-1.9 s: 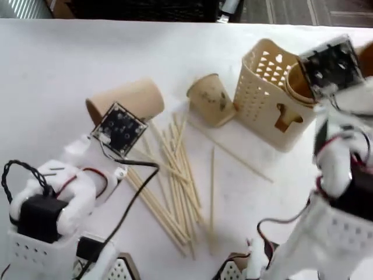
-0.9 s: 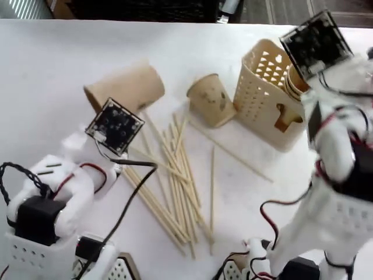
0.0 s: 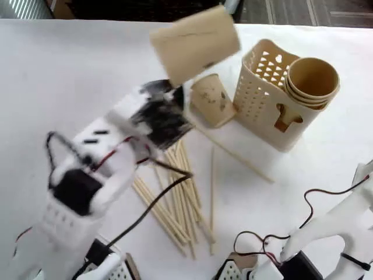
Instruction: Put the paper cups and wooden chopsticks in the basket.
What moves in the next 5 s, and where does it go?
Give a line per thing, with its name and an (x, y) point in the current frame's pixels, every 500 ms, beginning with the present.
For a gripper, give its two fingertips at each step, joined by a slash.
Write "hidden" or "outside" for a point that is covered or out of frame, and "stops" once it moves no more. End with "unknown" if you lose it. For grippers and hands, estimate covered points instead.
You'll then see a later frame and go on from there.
brown paper cup: (196, 45) (256, 50) (286, 61) (266, 58) (267, 57) (264, 53) (270, 62) (269, 63) (268, 61) (266, 51) (286, 38)
left gripper: (173, 81)/(180, 83) (232, 72)/(237, 74) (261, 77)/(265, 80) (257, 76)/(262, 80) (264, 76)/(269, 80) (264, 75)/(269, 79) (268, 71)/(276, 83) (267, 65)/(278, 78) (270, 61)/(280, 74) (275, 62)/(280, 68) (299, 56)/(303, 60)

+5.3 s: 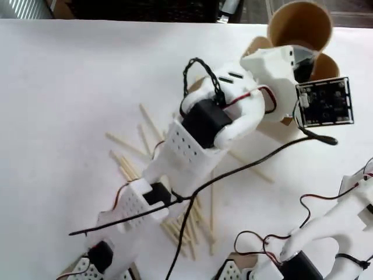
brown paper cup: (299, 32) (307, 46) (314, 58) (317, 63) (316, 64) (316, 64) (315, 68) (314, 73) stops
left gripper: (314, 51)/(318, 55) (318, 67)/(322, 71) (322, 77)/(327, 83) (313, 51)/(324, 62) (254, 20)/(261, 24) (164, 16)/(171, 18) (94, 37)/(100, 39) (53, 77)/(59, 78) (41, 120)/(46, 120) (62, 133)/(66, 133) (72, 144)/(77, 144)
right gripper: outside outside outside outside outside (342, 34)/(350, 34) (338, 43)/(346, 43) (315, 56)/(322, 56) (229, 68)/(237, 65) (190, 91)/(203, 85) (190, 91)/(207, 86)

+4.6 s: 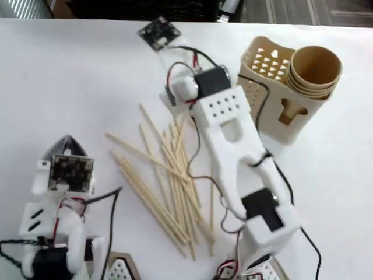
printed brown paper cup: hidden hidden (212, 101) (214, 107) (218, 119) (228, 131) (241, 141) (256, 143) (253, 143) (255, 139) (268, 126)
wooden chopstick: (231, 152) (231, 152) (231, 152) (231, 152) (230, 153) (230, 153) (230, 153) (230, 153) (230, 153) (226, 157) (223, 159)
left gripper: (66, 136)/(71, 136) (74, 146)/(78, 146) (79, 152)/(83, 153) (79, 153)/(84, 153) (79, 153)/(84, 153) (82, 153)/(86, 153) stops
right gripper: (185, 95)/(199, 88) (192, 90)/(210, 85) (198, 89)/(218, 86) (203, 97)/(219, 94) (208, 108)/(214, 106) (212, 121)/(218, 118) (235, 133)/(241, 132) (253, 131)/(259, 129) (249, 140)/(255, 138) (249, 139)/(255, 137) (257, 122)/(263, 118)

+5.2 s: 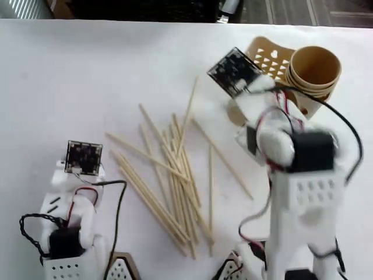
brown paper cup: (314, 73) (314, 73) (313, 73) (313, 74) (313, 74) (312, 75) (310, 76) (309, 79) hidden (312, 78) (312, 78)
printed brown paper cup: (274, 120) (317, 79) (348, 48) (335, 57) (322, 65) (318, 68) (313, 72) (311, 76) hidden (313, 73) (313, 73)
right gripper: (261, 112)/(266, 108) (297, 80)/(303, 77) (325, 55)/(331, 53) (321, 63)/(326, 61) (316, 71)/(321, 68) (318, 69)/(323, 67) (310, 72)/(319, 71) (304, 73)/(315, 71) (286, 62)/(299, 59) (252, 73)/(265, 68) (244, 76)/(258, 71)

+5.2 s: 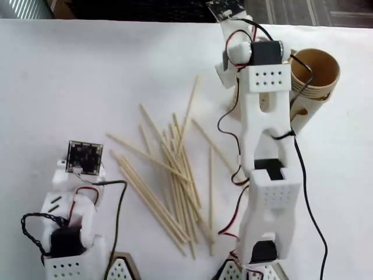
brown paper cup: (312, 78) (310, 78) (309, 79) (306, 80) stops
printed brown paper cup: (313, 73) (312, 75) (310, 76) (307, 76) stops
brown paper cup: (310, 81) (309, 82) (307, 83) (304, 83) (302, 84) (301, 84) (301, 84) (301, 84) (301, 84) (301, 84) hidden
stack of paper cups: (307, 86) (306, 86) (304, 87) hidden hidden (299, 89) (299, 89) (299, 89) (299, 89) (299, 89) hidden
beige plastic basket: (280, 92) (278, 93) (276, 96) (275, 99) stops
wooden chopstick: (163, 142) (163, 142) (163, 142) (163, 142) (163, 142) (163, 142) (162, 140) (161, 136) (159, 132) (159, 134) (159, 136)
wooden chopstick: (149, 158) (149, 158) (149, 158) (149, 158) (149, 158) (149, 158) (149, 160) (146, 162) (143, 165) stops
right gripper: (240, 77)/(255, 72) (244, 82)/(257, 75) (248, 92)/(259, 84) (246, 88)/(257, 79) (224, 95)/(236, 87) (187, 121)/(203, 114) (178, 131)/(194, 125) (181, 133)/(192, 128) (185, 135)/(191, 132) (190, 129)/(195, 126) (211, 103)/(217, 102)

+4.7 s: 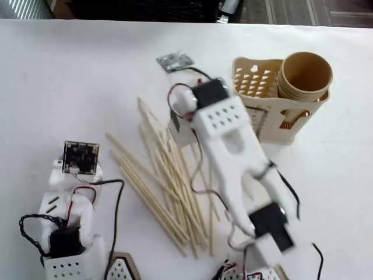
wooden chopstick: hidden hidden hidden (276, 42) (271, 72) (269, 84) (269, 84) (269, 84) (269, 84) hidden hidden
wooden chopstick: (159, 136) (159, 136) (159, 136) (159, 136) (159, 136) (159, 136) (159, 136) (154, 138) (161, 118) (198, 90) (234, 61)
right gripper: (194, 124)/(198, 122) (223, 89)/(230, 88) (253, 55)/(261, 54) (252, 54)/(262, 53) (205, 106)/(217, 101) (174, 134)/(187, 127) (153, 146)/(167, 138) (159, 148)/(163, 145) (168, 134)/(173, 131) (199, 105)/(205, 103) (231, 76)/(237, 75)

